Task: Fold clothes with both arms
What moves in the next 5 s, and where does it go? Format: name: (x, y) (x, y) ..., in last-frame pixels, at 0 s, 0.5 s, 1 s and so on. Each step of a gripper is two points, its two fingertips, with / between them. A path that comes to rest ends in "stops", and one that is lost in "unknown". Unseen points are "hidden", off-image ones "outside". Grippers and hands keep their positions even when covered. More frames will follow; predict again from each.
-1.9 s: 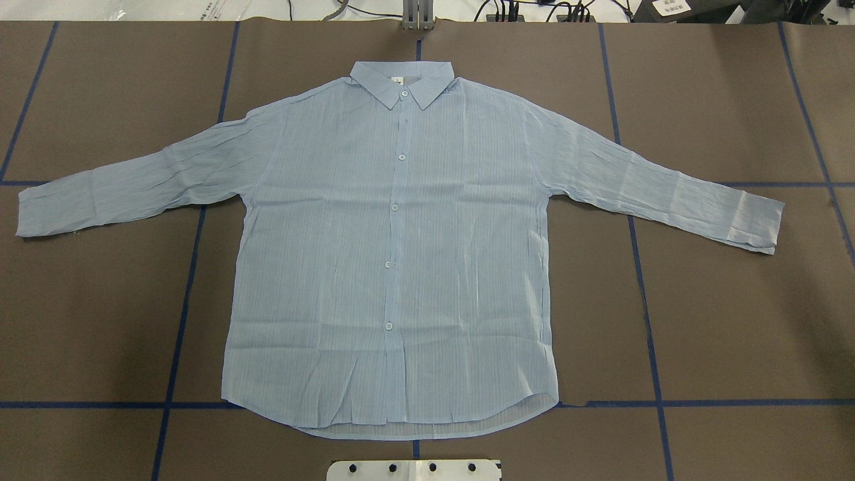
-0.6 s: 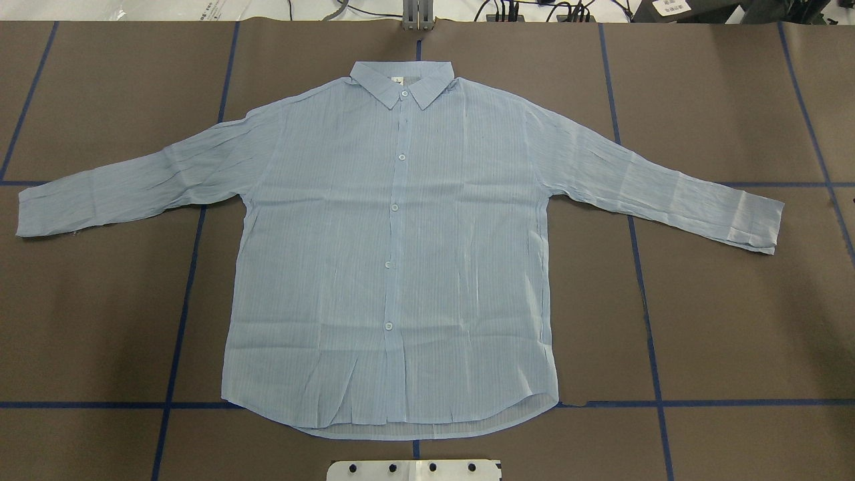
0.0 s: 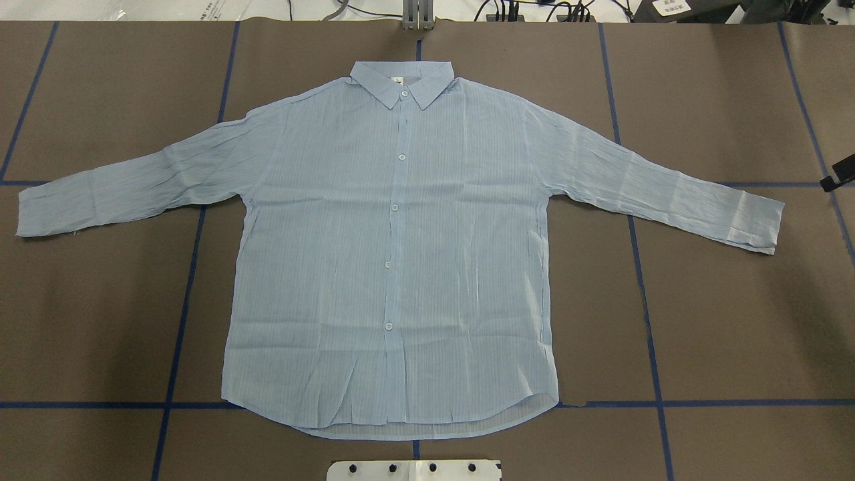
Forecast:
light blue button-up shirt: (395, 244) (395, 244) (395, 244) (395, 244) (395, 244) (395, 244) (394, 244) (388, 244) (371, 247) (366, 248) (364, 249)
robot's right gripper: (824, 187)/outside (757, 184)/(796, 173) (761, 201)/(799, 190) (765, 206)/(801, 197) (770, 207)/(793, 202) (774, 202)/(774, 202) (759, 195)/(759, 195) (666, 177)/(666, 177) (495, 145)/(495, 145) (387, 112)/(387, 112) (345, 114)/(345, 114)

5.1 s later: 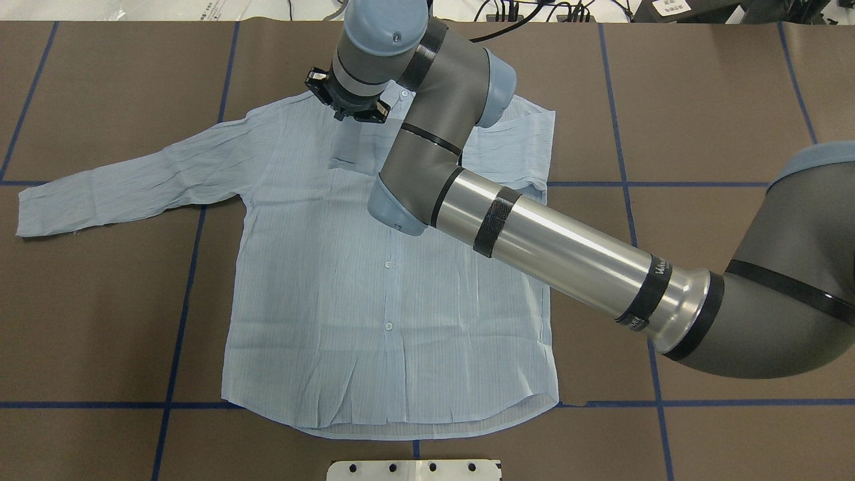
robot's left gripper: outside outside outside outside outside outside/(29, 205) (9, 216)/(43, 216) outside/(36, 224) outside/(33, 229) (3, 233)/(32, 231) (6, 233)/(31, 232)
robot's right gripper: (341, 116)/(341, 116) (334, 118)/(334, 118) (291, 110)/(322, 127) (290, 111)/(335, 137) (327, 130)/(370, 155) (353, 142)/(394, 166) (360, 145)/(401, 168) (374, 147)/(415, 171) (439, 140)/(480, 165) (468, 139)/(509, 163) (471, 140)/(512, 163)

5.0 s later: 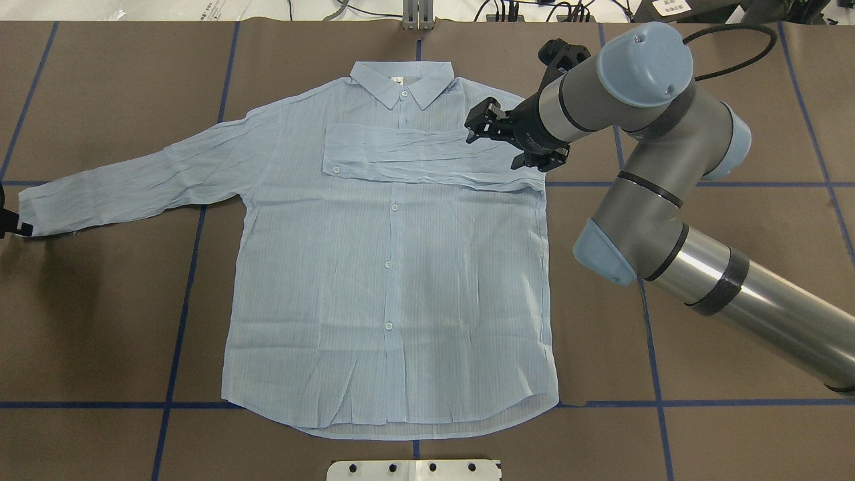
light blue button-up shirt: (363, 250) (363, 250) (363, 250) (366, 250) (372, 250) (390, 254) (397, 257) stops
robot's left gripper: (6, 233)/(31, 232) (9, 234)/(33, 233) (13, 236)/(34, 234) (30, 235)/(31, 235) (102, 170)/(103, 170) (310, 120)/(310, 120) (443, 126)/(444, 126) (474, 149)/(475, 148) (464, 160)/(500, 137) (412, 180)/(453, 156) (355, 205)/(394, 190)
robot's right gripper: (471, 140)/(512, 163) (471, 140)/(512, 164) (472, 141)/(512, 164) (471, 140)/(512, 163) (483, 137)/(523, 161) (556, 118)/(596, 142) (604, 114)/(647, 138) (616, 114)/(659, 138) (612, 118)/(655, 142) (557, 188)/(602, 207) (522, 295)/(569, 319)

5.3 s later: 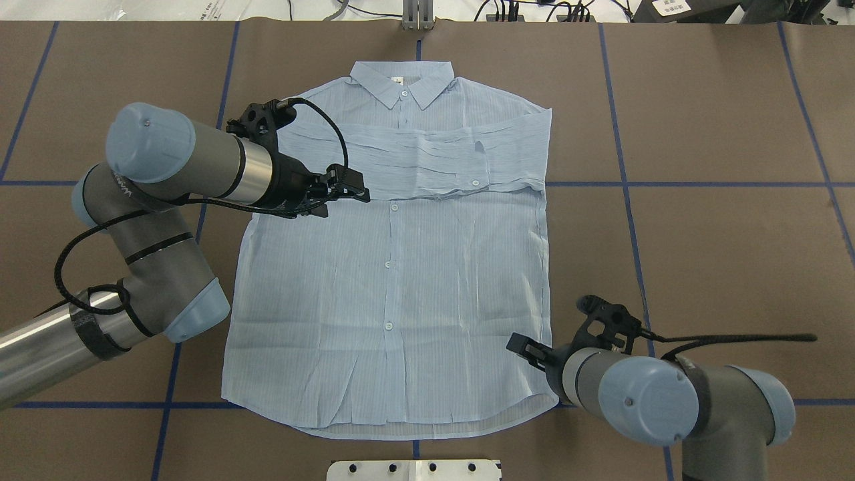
robot's left gripper: (330, 211)/(369, 197) (323, 211)/(362, 198) (323, 212)/(362, 198) (322, 212)/(362, 198) (322, 213)/(361, 199) (322, 220)/(361, 202) (297, 280)/(336, 264) (264, 342)/(309, 329) (240, 377)/(285, 364) (242, 395)/(280, 383) (241, 397)/(274, 386)
robot's right gripper: (519, 344)/(565, 369) (530, 372)/(573, 398) (538, 381)/(565, 397) (539, 387)/(564, 402) (549, 396)/(553, 398) (554, 399)/(555, 399) (578, 403)/(578, 403) (590, 408)/(590, 409) stops

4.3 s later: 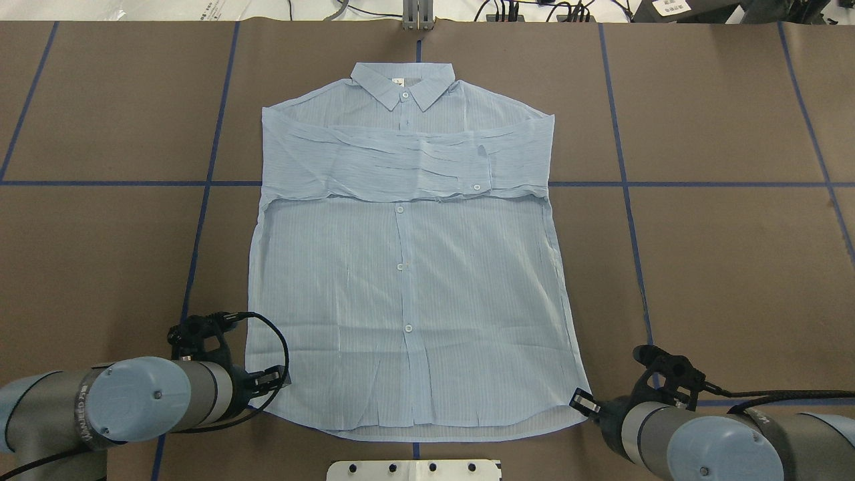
light blue button-up shirt: (410, 261) (410, 261) (410, 261) (410, 262) (409, 266) (409, 270) (408, 250) (407, 230) (407, 203) (407, 187) (406, 180)
robot's left gripper: (240, 393)/(282, 380) (243, 396)/(276, 386) (241, 397)/(272, 387) (250, 395)/(261, 391) (251, 400)/(251, 399) (244, 412)/(244, 412) (245, 393)/(245, 393) (245, 301)/(245, 301) (247, 208)/(247, 207) (253, 164)/(253, 163) (255, 127)/(256, 127)
robot's right gripper: (590, 410)/(590, 410) (588, 409)/(589, 409) (588, 409)/(588, 409) (587, 409)/(588, 409) (587, 409)/(587, 410) (589, 414)/(589, 414) (594, 383)/(594, 383) (588, 316)/(589, 316) (582, 235)/(583, 235) (563, 178)/(563, 178) (557, 139)/(557, 139)

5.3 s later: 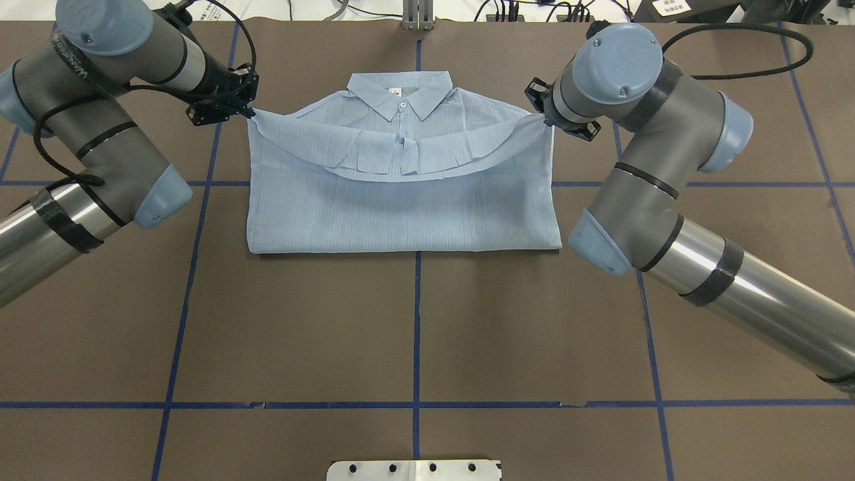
robot's right gripper: (551, 121)/(551, 121) (549, 113)/(549, 114) (551, 115)/(551, 115) (546, 113)/(549, 115) (523, 99)/(556, 123) (541, 147)/(578, 176) (555, 195)/(587, 227) (542, 222)/(574, 252) (539, 229)/(568, 256) (543, 236)/(558, 250) (551, 244)/(551, 244)

